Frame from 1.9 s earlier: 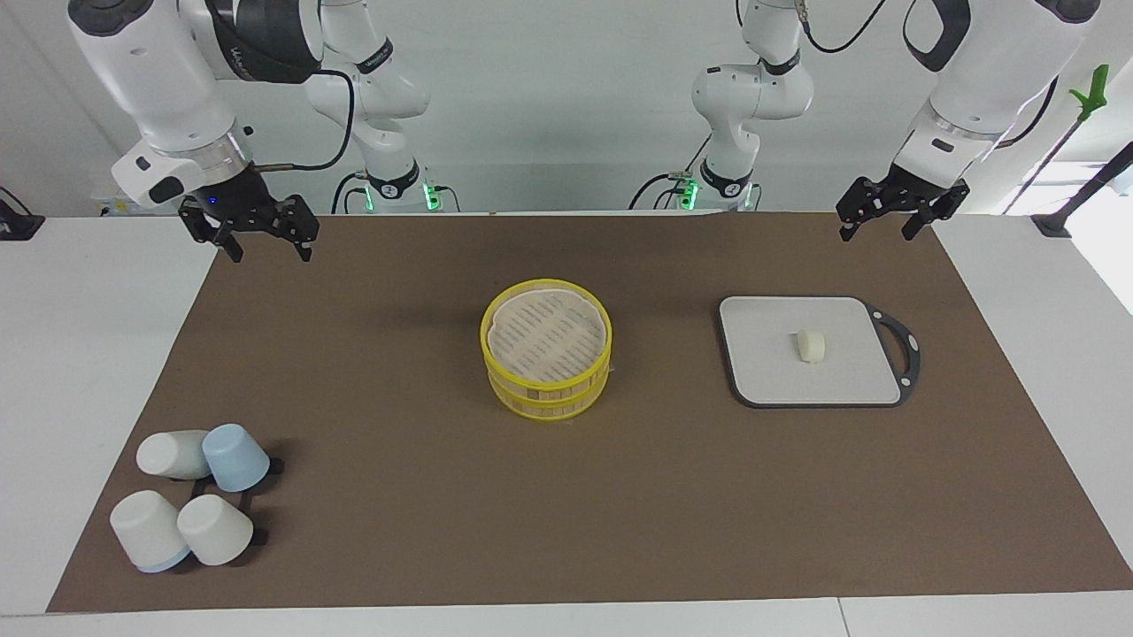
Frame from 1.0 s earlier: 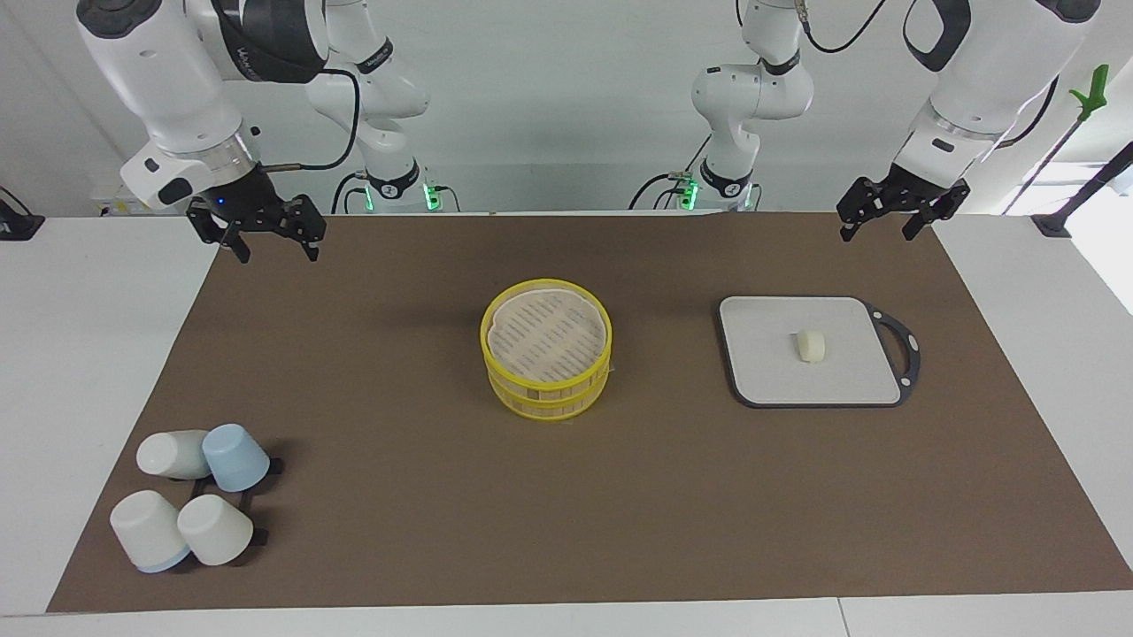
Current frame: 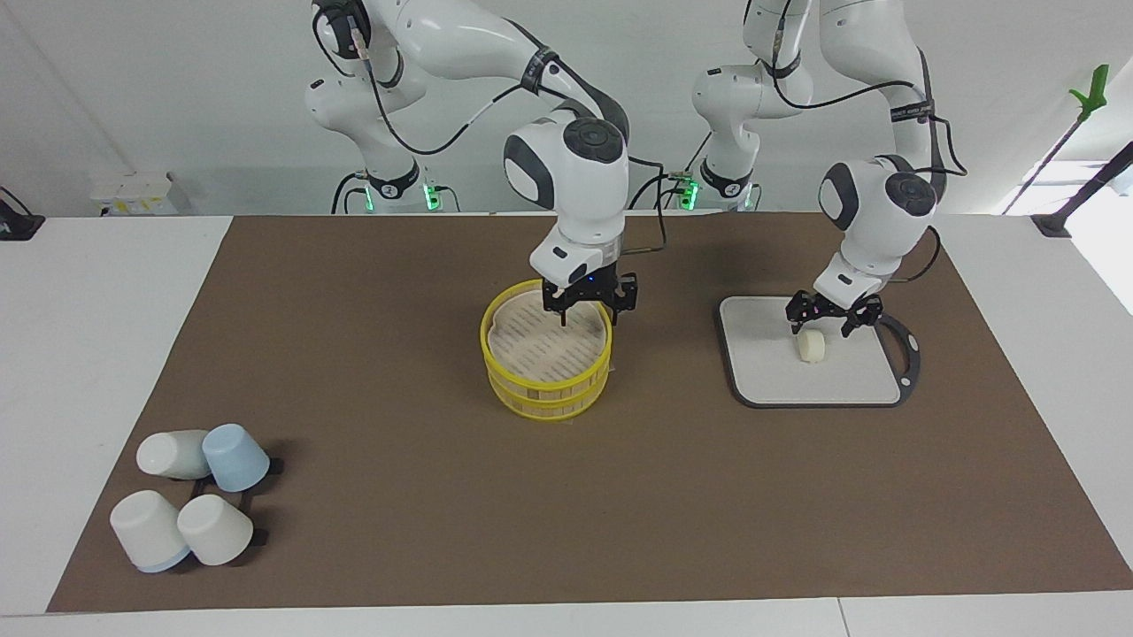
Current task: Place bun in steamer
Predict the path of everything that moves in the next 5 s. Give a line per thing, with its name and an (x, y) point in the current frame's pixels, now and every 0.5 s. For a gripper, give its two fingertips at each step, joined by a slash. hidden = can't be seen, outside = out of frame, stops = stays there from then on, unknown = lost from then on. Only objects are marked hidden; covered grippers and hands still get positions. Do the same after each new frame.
yellow-rimmed woven steamer lid: (547, 338) (547, 338) (541, 333) (483, 339) (299, 370) (211, 385) (227, 382) (283, 369) (465, 325) (546, 332) (544, 338)
small white bun: (811, 347) (811, 347) (826, 339) (852, 318) (678, 328) (573, 346) (558, 359) (558, 359) (558, 359) hidden hidden
robot's left gripper: (798, 331)/(844, 333) (798, 339)/(837, 341) (814, 333)/(831, 334) (839, 303)/(857, 302) (646, 312)/(665, 309) (548, 352)/(565, 349) (538, 358)/(572, 350) (637, 322)/(685, 306) (812, 262)/(864, 253) (823, 236)/(877, 230) (828, 233)/(882, 229)
robot's right gripper: (564, 324)/(610, 324) (585, 344)/(627, 344) (604, 340)/(608, 340) (517, 341)/(522, 341) (317, 368)/(323, 368) (297, 368)/(303, 368) (304, 365)/(310, 365) (346, 366)/(351, 366) (557, 320)/(561, 321) (609, 341)/(613, 342) (604, 348)/(608, 349)

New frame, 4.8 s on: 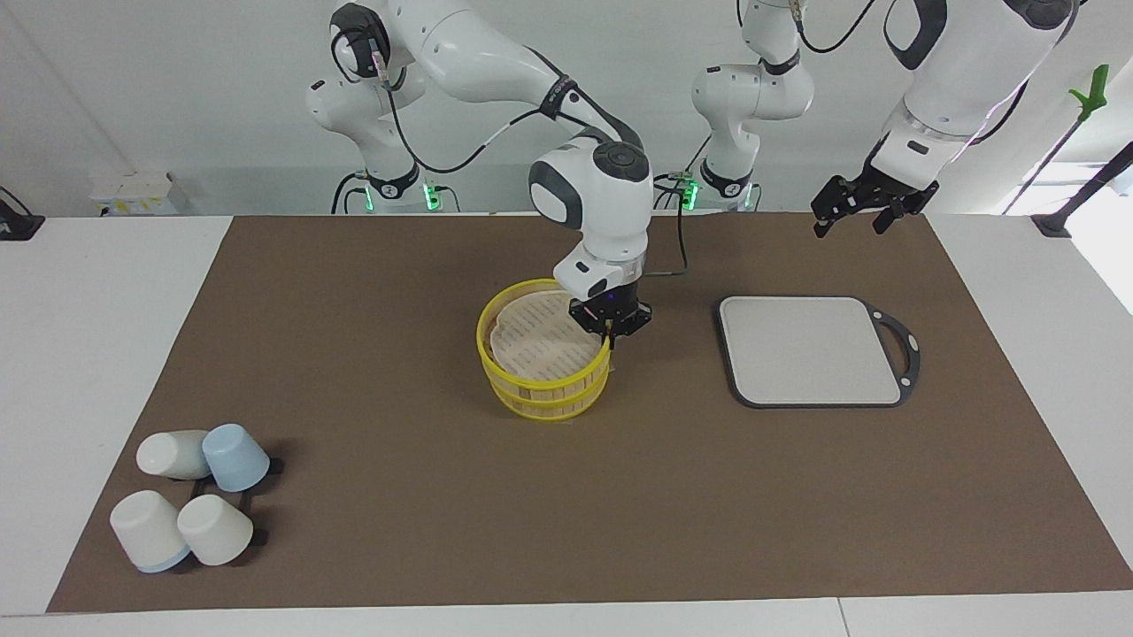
robot's right gripper: (605, 347)/(609, 348) (603, 346)/(607, 346) (608, 345)/(612, 345) (605, 348)/(609, 348) (587, 342)/(618, 345) (448, 314)/(509, 313) (276, 271)/(344, 271) (259, 264)/(321, 267) (241, 255)/(306, 255) stops

